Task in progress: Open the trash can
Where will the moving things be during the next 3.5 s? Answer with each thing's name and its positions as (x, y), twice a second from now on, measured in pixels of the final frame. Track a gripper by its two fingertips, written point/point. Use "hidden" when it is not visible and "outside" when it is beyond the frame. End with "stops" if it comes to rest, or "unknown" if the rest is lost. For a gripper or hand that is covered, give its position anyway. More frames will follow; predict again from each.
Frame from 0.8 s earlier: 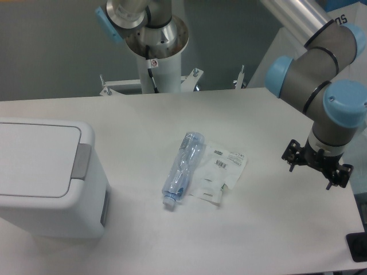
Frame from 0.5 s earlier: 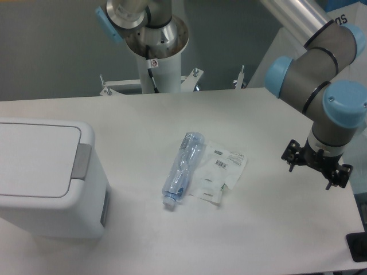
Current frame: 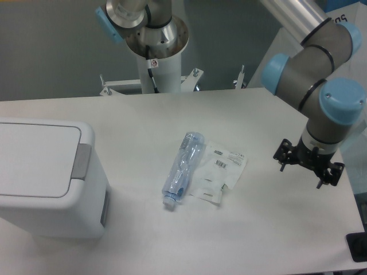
white trash can lid: (36, 160) (36, 160) (36, 160) (36, 160) (36, 160) (36, 160) (17, 127) hidden
gripper: (317, 187)/(283, 171) (290, 182)/(254, 170) (235, 187)/(195, 180) (168, 183)/(125, 174) (138, 176)/(92, 166) (128, 178)/(83, 167) stops

